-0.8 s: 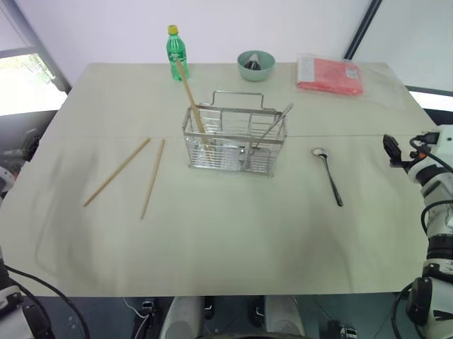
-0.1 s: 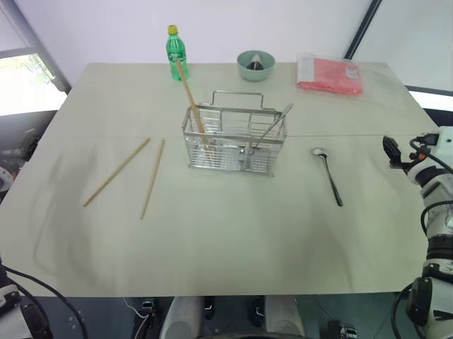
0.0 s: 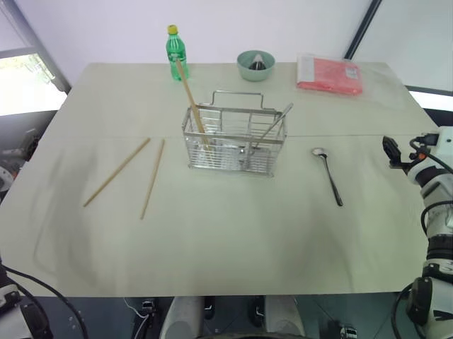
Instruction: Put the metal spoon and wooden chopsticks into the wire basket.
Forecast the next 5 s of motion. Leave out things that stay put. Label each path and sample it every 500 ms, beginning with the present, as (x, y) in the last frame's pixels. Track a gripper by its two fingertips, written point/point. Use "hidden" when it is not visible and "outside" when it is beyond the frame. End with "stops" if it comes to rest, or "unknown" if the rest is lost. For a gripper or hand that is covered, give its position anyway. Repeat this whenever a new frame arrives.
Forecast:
metal spoon: (328, 174) (328, 174) (332, 175) (336, 168) (340, 156) (295, 67) (268, 88) (262, 120) (264, 133) (269, 134) (273, 134)
left gripper: (33, 129)/(39, 136) (58, 60)/(90, 68) (152, 125)/(168, 158) (188, 145)/(200, 187) (186, 135)/(200, 177) (181, 108)/(199, 146) (172, 98)/(193, 134) (118, 98)/(147, 117) (102, 111)/(129, 119) (118, 131)/(135, 135) (132, 145)/(136, 147)
right gripper: (390, 138)/(384, 136) (372, 131)/(364, 131) (333, 153)/(325, 155) (324, 154)/(317, 156) (334, 140)/(330, 142) (294, 40)/(289, 40) (263, 44)/(258, 44) (320, 16)/(311, 16) (340, 31)/(331, 40) (320, 81)/(318, 106) (306, 122)/(306, 159)

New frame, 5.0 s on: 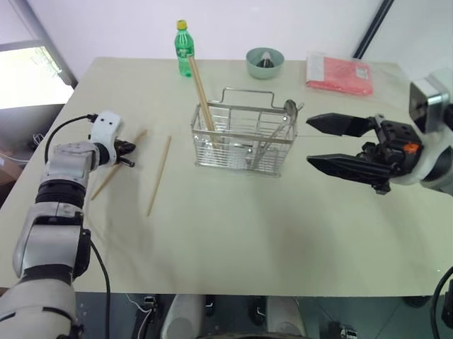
metal spoon: (273, 134) (277, 135) (278, 135) (278, 135) (278, 135) (278, 135) (279, 135) (282, 136) stops
wooden chopstick: (119, 165) (139, 87) (193, 60) (222, 90) (227, 97) (226, 97) (227, 97) (230, 97) stops
wooden chopstick: (159, 176) (162, 175) (163, 175) (163, 175) (163, 175) (163, 175) (164, 175) (154, 140) (172, 75) (213, 77) (226, 106)
left gripper: (132, 145)/(136, 147) (124, 41)/(130, 42) (185, 0)/(191, 0) (207, 15)/(236, 11) (146, 52)/(184, 53) (148, 122)/(180, 126) (162, 152)/(178, 154) (148, 116)/(154, 116) (159, 37)/(165, 37) (202, 11)/(221, 11) (217, 18)/(253, 18)
right gripper: (306, 122)/(306, 159) (299, 115)/(296, 150) (293, 104)/(285, 136) (298, 95)/(288, 124) (306, 100)/(298, 125) (312, 110)/(306, 134) (318, 112)/(312, 136) (320, 108)/(312, 132) (317, 105)/(307, 128) (318, 102)/(307, 125) (319, 100)/(308, 124)

